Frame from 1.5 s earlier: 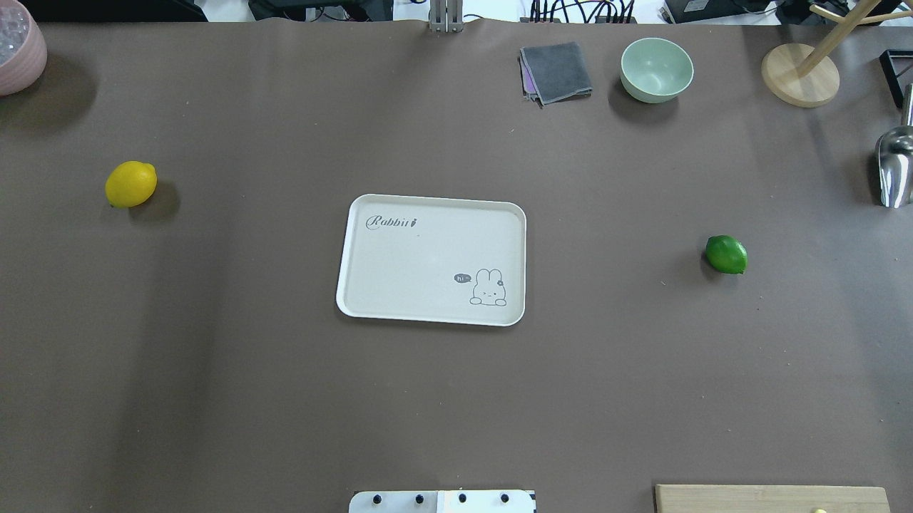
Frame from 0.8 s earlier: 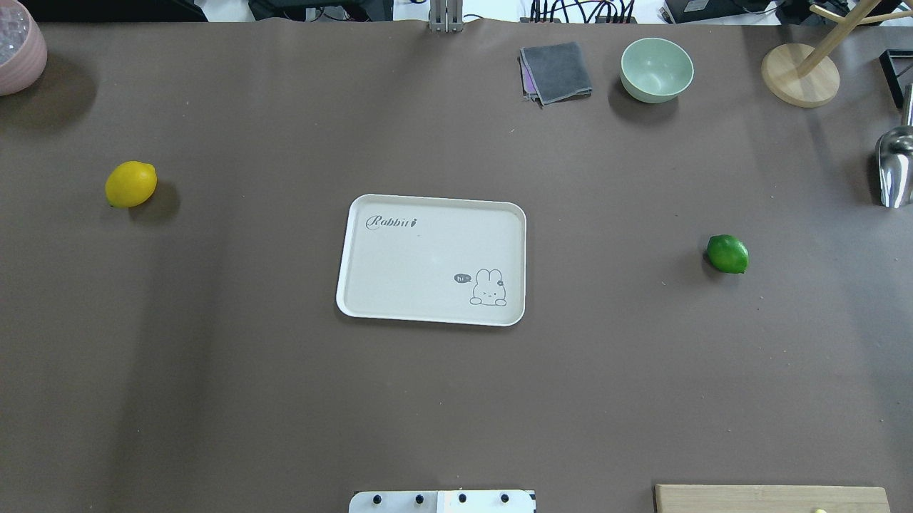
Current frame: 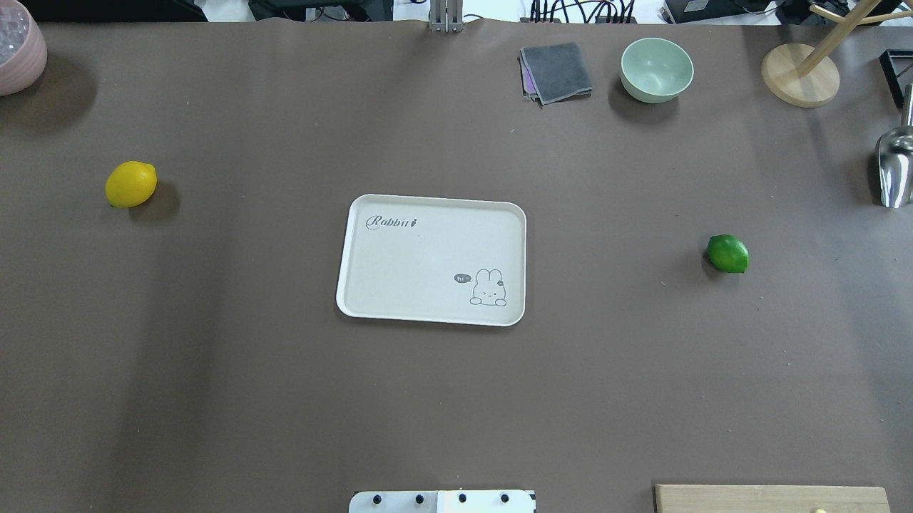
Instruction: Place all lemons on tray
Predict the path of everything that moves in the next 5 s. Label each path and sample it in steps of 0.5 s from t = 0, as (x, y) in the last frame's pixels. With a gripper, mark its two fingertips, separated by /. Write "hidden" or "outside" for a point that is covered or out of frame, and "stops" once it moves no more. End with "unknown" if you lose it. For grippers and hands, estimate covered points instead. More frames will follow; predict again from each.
robot's left gripper: outside outside outside outside outside/(29, 135) (105, 142)/(144, 161) (126, 162)/(164, 183) (121, 165)/(158, 188) (117, 165)/(154, 187) (111, 162)/(149, 185) (109, 167)/(147, 188)
robot's right gripper: outside outside outside outside outside (857, 161)/(908, 160) (789, 159)/(840, 160) (774, 164)/(824, 166) (752, 174)/(801, 177) (741, 178)/(790, 180) (738, 178)/(786, 180)

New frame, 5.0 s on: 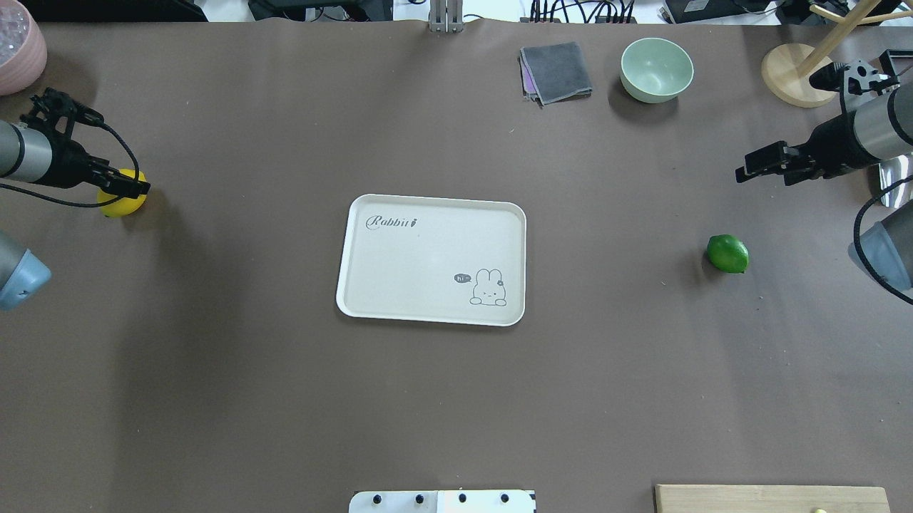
yellow lemon: (123, 192) (111, 172) (100, 152) (95, 129) (117, 115) (186, 122) (283, 157) (327, 180) (362, 212) (388, 235) (397, 239)
green lime: (728, 254) (728, 254) (728, 254) (728, 254) (728, 254) (728, 254) (726, 252) (707, 243) (636, 224) (559, 216) (502, 222)
robot's left gripper: (109, 166)/(147, 188) (110, 176)/(143, 194) (99, 155)/(128, 168) (93, 118)/(124, 128) (111, 101)/(144, 108) (206, 123)/(239, 124) (283, 153)/(316, 152) (317, 168)/(351, 164) (348, 202)/(382, 200) (376, 228)/(412, 227) (361, 214)/(409, 213)
robot's right gripper: (738, 178)/(787, 180) (737, 177)/(786, 179) (720, 188)/(768, 187) (702, 217)/(747, 208) (701, 244)/(744, 230) (701, 252)/(743, 237) (701, 252)/(741, 237) (691, 241)/(716, 232) (620, 215)/(644, 208) (530, 203)/(557, 201) (481, 211)/(509, 209)

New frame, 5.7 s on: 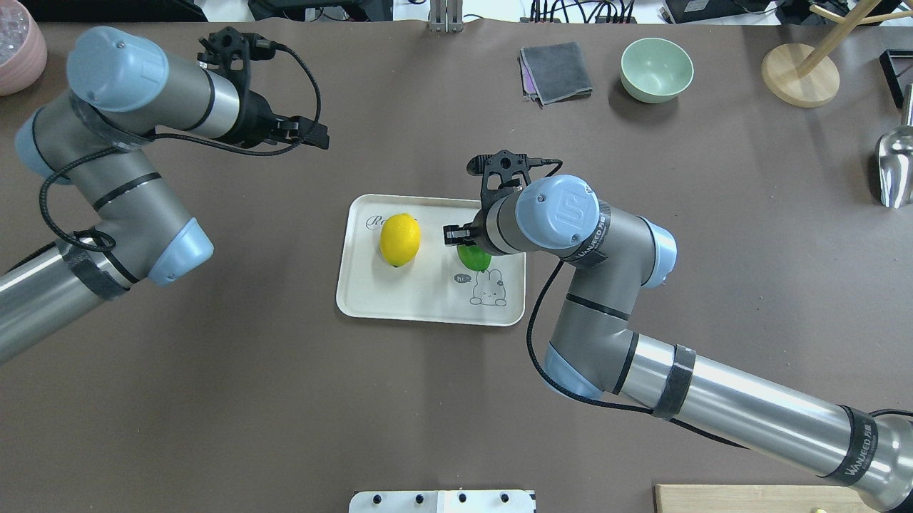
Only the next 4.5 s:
robot's left gripper: (281, 140)/(328, 145) (237, 113)/(285, 118) (167, 89)/(215, 99) (61, 85)/(112, 103) outside/(15, 141) outside outside outside outside outside
robot's right gripper: (457, 239)/(484, 237) (465, 227)/(506, 225) (535, 164)/(587, 163) (730, 161)/(778, 146) (834, 158)/(887, 148) outside outside outside outside outside

